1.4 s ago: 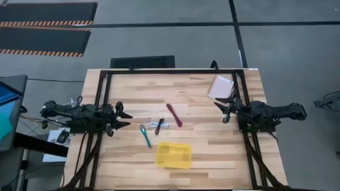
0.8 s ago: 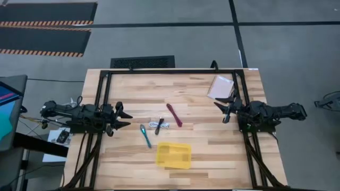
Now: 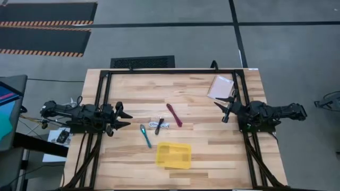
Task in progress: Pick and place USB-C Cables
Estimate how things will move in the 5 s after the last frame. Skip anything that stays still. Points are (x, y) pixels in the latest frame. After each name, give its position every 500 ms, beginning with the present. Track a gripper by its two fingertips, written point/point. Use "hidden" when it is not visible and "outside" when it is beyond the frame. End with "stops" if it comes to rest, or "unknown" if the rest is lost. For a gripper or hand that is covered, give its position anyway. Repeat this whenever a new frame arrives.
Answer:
dark red bundled cable: (174, 115) (174, 115) (174, 115) (174, 115) (174, 115) (174, 115) (174, 115) (174, 115) (174, 115) (175, 113) (181, 100)
robot's left gripper: (132, 118)/(131, 124) (132, 117)/(131, 122) (132, 112)/(132, 117) (129, 101)/(130, 105) (124, 92)/(125, 96) (126, 92)/(128, 95) (148, 101)/(152, 106) (155, 104)/(161, 111) (155, 104)/(161, 111) (156, 104)/(162, 111) (157, 99)/(162, 107)
robot's right gripper: (213, 102)/(215, 98) (214, 103)/(215, 99) (216, 99)/(216, 96) (216, 101)/(216, 99) (216, 96)/(217, 93) (198, 94)/(201, 90) (186, 105)/(191, 100) (176, 117)/(181, 111) (174, 119)/(179, 113) (178, 116)/(179, 115) (180, 101)/(180, 101)

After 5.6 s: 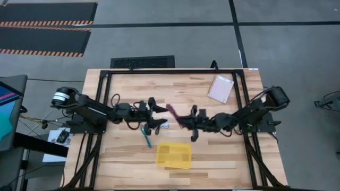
dark red bundled cable: (175, 116) (173, 116) (172, 117) (171, 118) (169, 116) (161, 119) (160, 135) hidden hidden hidden (170, 155)
robot's left gripper: (168, 110)/(167, 120) (169, 110)/(168, 119) (172, 110)/(172, 120) (172, 112)/(172, 116) (171, 111)/(171, 111) (160, 118)/(160, 118) (165, 135)/(165, 135) (173, 151)/(173, 151) (172, 148)/(172, 148) (173, 154)/(173, 154) (172, 154)/(172, 154)
robot's right gripper: (177, 118)/(177, 118) (173, 121)/(173, 121) (172, 121)/(172, 120) (172, 120)/(172, 120) (173, 122)/(174, 116) (190, 115)/(192, 106) (199, 114)/(200, 106) stops

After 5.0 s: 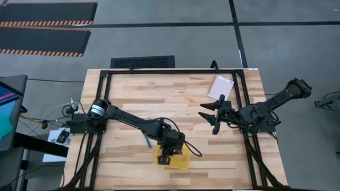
robot's left gripper: (172, 154)/(172, 154) (172, 154)/(172, 154) (172, 154)/(172, 154) (171, 149)/(171, 149) (172, 150)/(172, 150) (173, 148)/(172, 152) (171, 139)/(170, 142) (160, 125)/(160, 130) (154, 127)/(154, 131) (153, 121)/(154, 127) (153, 120)/(154, 127)
robot's right gripper: (198, 113)/(200, 105) (198, 112)/(200, 105) (198, 113)/(200, 105) (198, 113)/(200, 105) (198, 113)/(200, 105) (198, 113)/(200, 105) (199, 113)/(201, 105) (198, 116)/(200, 109) (181, 121)/(184, 114) (173, 126)/(175, 117) (166, 129)/(167, 120)

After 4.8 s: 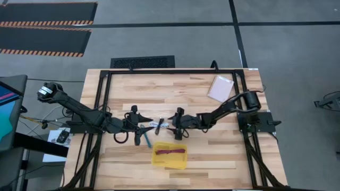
white bundled cable: (159, 125) (159, 125) (159, 124) (159, 124) (158, 120) (157, 111) (161, 101) (158, 106) (157, 111) stops
black bundled cable: (159, 126) (159, 126) (159, 125) (158, 125) (155, 119) (153, 111) stops
robot's left gripper: (153, 120)/(154, 127) (153, 120)/(154, 126) (153, 119)/(154, 125) (153, 119)/(154, 125) (153, 119)/(154, 125) (153, 118)/(155, 124) (151, 109)/(152, 116) (153, 110)/(152, 118) (157, 110)/(157, 118) (157, 111)/(156, 119) (157, 114)/(157, 115)
robot's right gripper: (167, 129)/(168, 119) (166, 127)/(167, 119) (166, 127)/(167, 119) (166, 124)/(167, 122) (165, 120)/(165, 120) (165, 113)/(165, 113) (171, 98)/(171, 98) (168, 109)/(168, 109) (166, 116)/(166, 115) stops

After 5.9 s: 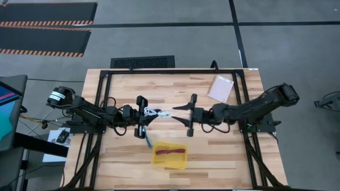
white bundled cable: (157, 113) (162, 122) (163, 131) (164, 138) (166, 143) (168, 148) stops
robot's left gripper: (158, 113)/(158, 113) (170, 127)/(170, 128) (166, 138)/(166, 139) (166, 141)/(166, 142) (166, 150)/(166, 151) (166, 149)/(166, 150) (166, 148)/(167, 152) (169, 149)/(169, 157) (157, 129)/(157, 138) (153, 113)/(154, 121) (150, 108)/(152, 115)
robot's right gripper: (172, 117)/(173, 109) (188, 117)/(189, 108) (190, 117)/(190, 109) (189, 114)/(190, 107) (190, 119)/(191, 111) (191, 120)/(192, 112) (191, 120)/(192, 112) (191, 120)/(192, 112) (192, 120)/(192, 113) (192, 120)/(193, 113) (183, 117)/(184, 111)

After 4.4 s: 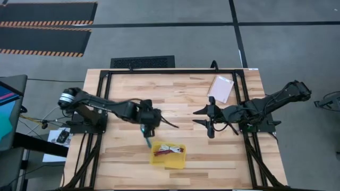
black bundled cable: (153, 111) (153, 111) (153, 111) (153, 111) (153, 111) (153, 111) (153, 111) (153, 112) (156, 114) (165, 118) (180, 121)
robot's left gripper: (155, 115)/(155, 123) (150, 109)/(151, 116) (151, 104)/(153, 110) (152, 103)/(153, 109) (152, 102)/(154, 109) (151, 102)/(153, 108) (151, 102)/(153, 108) (151, 103)/(153, 108) (149, 96)/(152, 102) (152, 102)/(155, 108) (169, 109)/(169, 115)
robot's right gripper: (192, 120)/(193, 113) (184, 117)/(186, 110) (178, 114)/(180, 107) (168, 111)/(169, 105) (166, 110)/(168, 104) (158, 109)/(160, 103) (156, 111)/(158, 104) (159, 112)/(161, 108) (162, 113)/(162, 113) (173, 111)/(173, 111) (189, 117)/(189, 116)

